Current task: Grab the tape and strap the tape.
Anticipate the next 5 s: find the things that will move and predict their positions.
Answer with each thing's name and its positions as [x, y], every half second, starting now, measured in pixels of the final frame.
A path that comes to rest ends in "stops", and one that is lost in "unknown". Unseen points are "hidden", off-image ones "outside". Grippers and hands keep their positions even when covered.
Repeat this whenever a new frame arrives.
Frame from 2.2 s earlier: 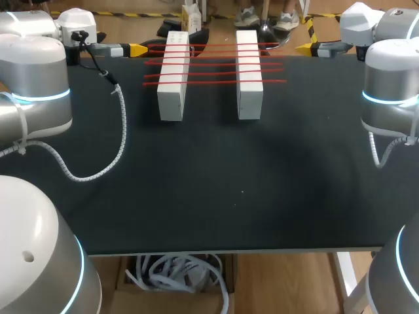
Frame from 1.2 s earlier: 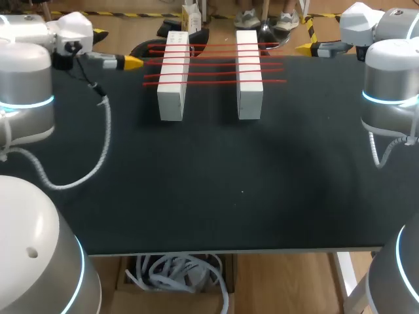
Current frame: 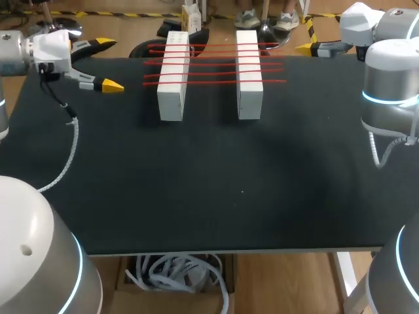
robot's left gripper: [119, 63] [125, 74] [132, 79] [137, 82] [141, 82] [143, 81] stops

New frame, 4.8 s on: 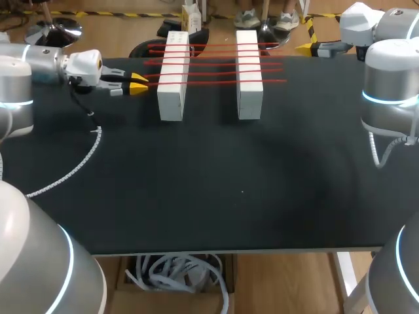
red cable tie: [215, 82] [215, 83] [215, 84] [215, 80] [211, 73] [215, 59] [214, 61] [218, 50] [222, 38] [222, 31] [221, 36]
robot's left gripper: [143, 84] [144, 85] [143, 85] [145, 78] [141, 62] [145, 54] [145, 52] [145, 47] [147, 39] [146, 35] [146, 36]

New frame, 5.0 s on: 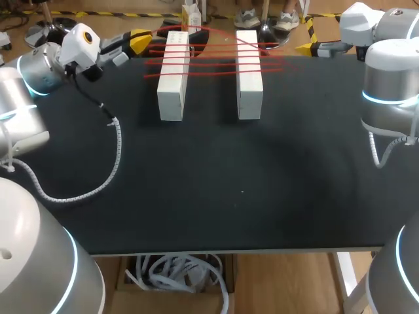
robot's right gripper: [317, 35] [326, 35] [329, 47] [311, 57] [303, 61] [291, 64] [285, 64] [295, 65] [286, 67] [275, 59] [281, 54]

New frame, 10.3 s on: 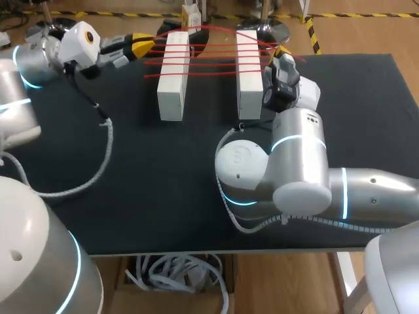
red cable tie: [228, 33] [230, 35] [232, 38] [232, 38] [233, 36] [236, 35] [237, 35] [238, 35] [240, 36] [242, 42] [237, 58]
robot's left gripper: [148, 41] [153, 38] [153, 33] [162, 24] [170, 25] [172, 32] [174, 29] stops
robot's right gripper: [280, 53] [280, 53] [280, 53] [280, 53] [280, 53] [280, 53] [280, 53] [280, 53] [283, 46] [285, 45] [283, 34]

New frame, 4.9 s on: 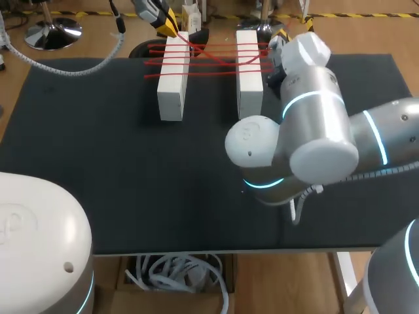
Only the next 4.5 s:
red cable tie: [238, 58] [237, 59] [237, 60] [234, 59] [232, 57] [232, 57] [231, 56] [230, 53] [230, 48] [235, 44]
robot's right gripper: [282, 35] [283, 32] [277, 29] [266, 17] [264, 17] [263, 18] [264, 20] [262, 15] [261, 18] [268, 8]

